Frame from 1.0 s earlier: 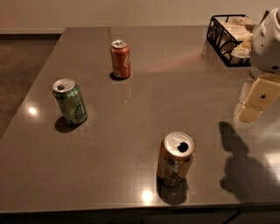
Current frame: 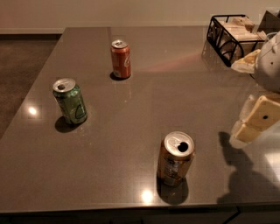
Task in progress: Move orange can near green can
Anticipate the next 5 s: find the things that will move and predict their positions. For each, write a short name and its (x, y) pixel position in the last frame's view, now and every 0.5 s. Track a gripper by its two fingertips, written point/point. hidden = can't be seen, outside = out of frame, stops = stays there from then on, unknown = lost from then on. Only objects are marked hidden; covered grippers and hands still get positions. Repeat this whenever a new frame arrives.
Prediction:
orange can: (175, 159) (175, 159) (175, 159) (175, 159) (175, 159) (175, 159) (175, 159) (172, 156) (165, 146) (147, 125) (131, 111)
robot gripper: (232, 67)/(234, 144) (226, 73)/(231, 155) (220, 80)/(227, 166) (218, 88)/(224, 182) (203, 100)/(208, 198) (187, 111)/(188, 203) (176, 119)/(171, 190) (167, 129)/(163, 170) (161, 119)/(154, 156) (144, 99)/(136, 133) (130, 87)/(119, 116)

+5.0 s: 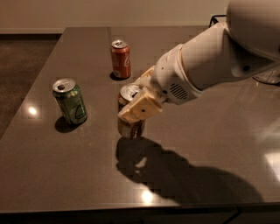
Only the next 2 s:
orange can: (131, 111) (118, 107) (105, 106) (102, 111) (101, 112)
robot gripper: (130, 87)/(119, 116) (117, 84)/(105, 111) (105, 84)/(92, 110) (99, 90)/(88, 116) (98, 91)/(87, 117)

